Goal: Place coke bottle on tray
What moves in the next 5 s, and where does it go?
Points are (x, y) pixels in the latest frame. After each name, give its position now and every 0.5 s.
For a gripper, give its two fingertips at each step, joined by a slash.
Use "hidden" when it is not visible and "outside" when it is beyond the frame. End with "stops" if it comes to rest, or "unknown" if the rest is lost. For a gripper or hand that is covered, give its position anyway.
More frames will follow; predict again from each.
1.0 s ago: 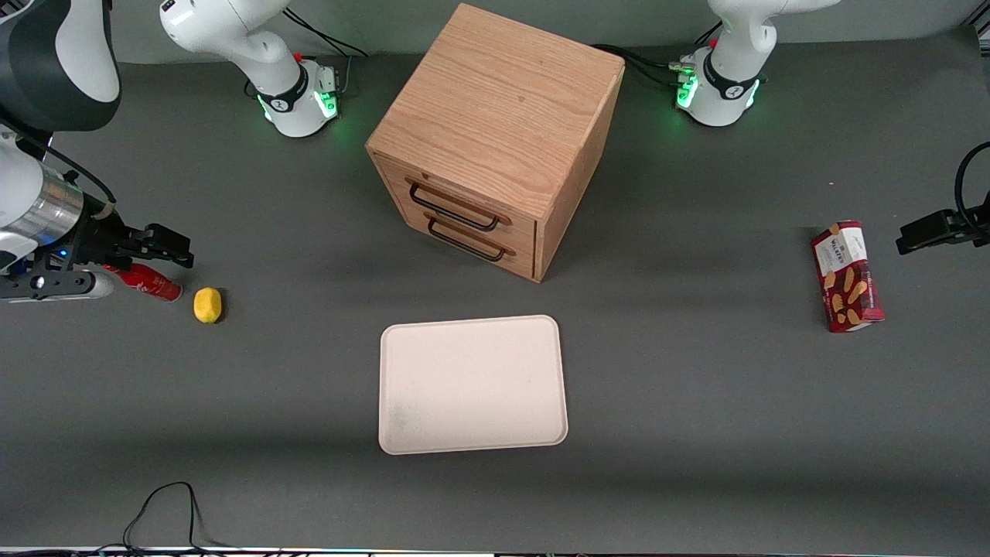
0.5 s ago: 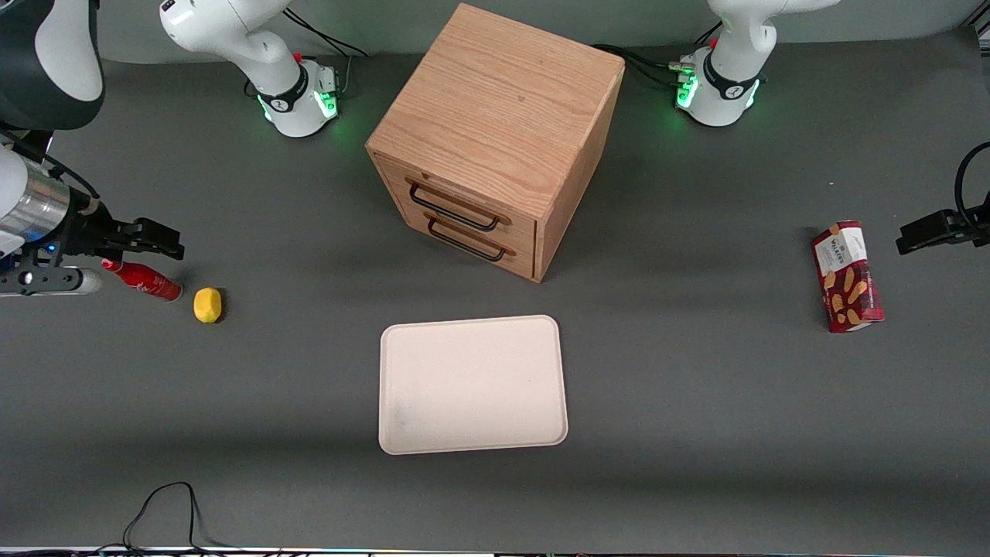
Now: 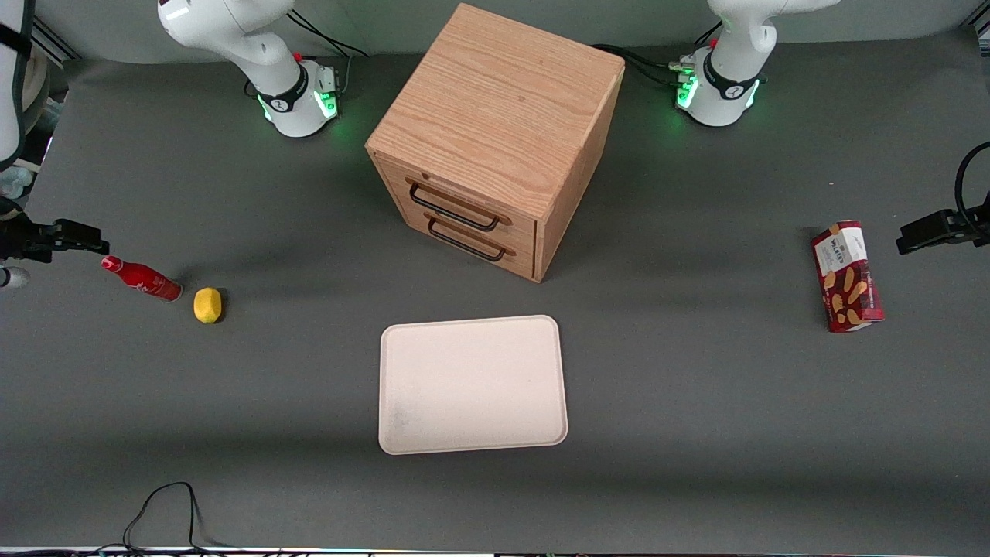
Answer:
red coke bottle: (145, 280) (145, 280) (145, 280) (145, 280) (145, 280) (141, 285) (138, 297) (166, 310) (282, 355) (376, 407) (396, 424)
gripper: (56, 257)/(109, 250) (73, 262)/(118, 252) (89, 266)/(133, 255) (98, 271)/(141, 259) (115, 271)/(139, 264) (114, 273)/(131, 268) (105, 288)/(123, 281) (126, 296)/(147, 289) (258, 347)/(279, 342) (351, 398)/(369, 393) (373, 414)/(390, 409)

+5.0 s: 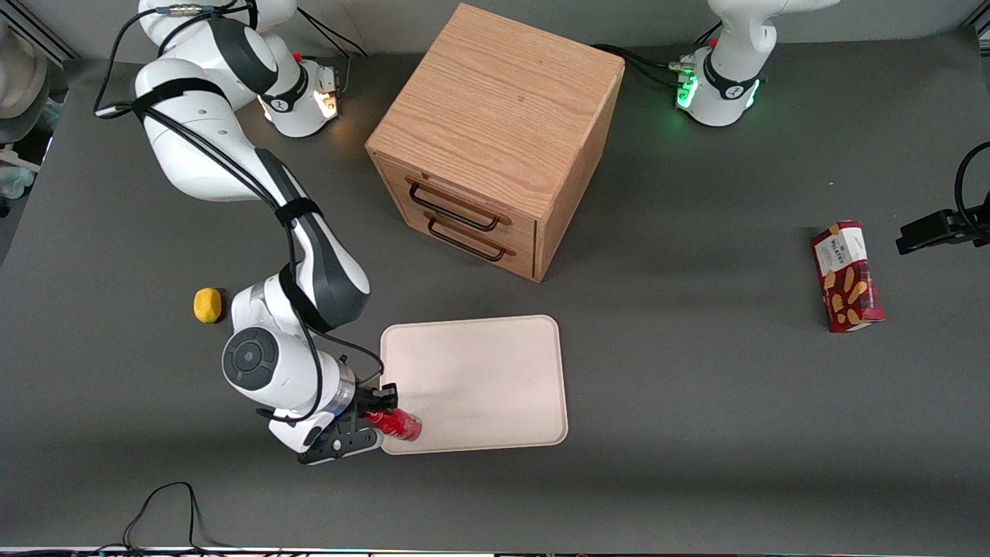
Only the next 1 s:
gripper: (373, 414)/(390, 409) (355, 419)/(400, 408) (264, 357)/(316, 350)

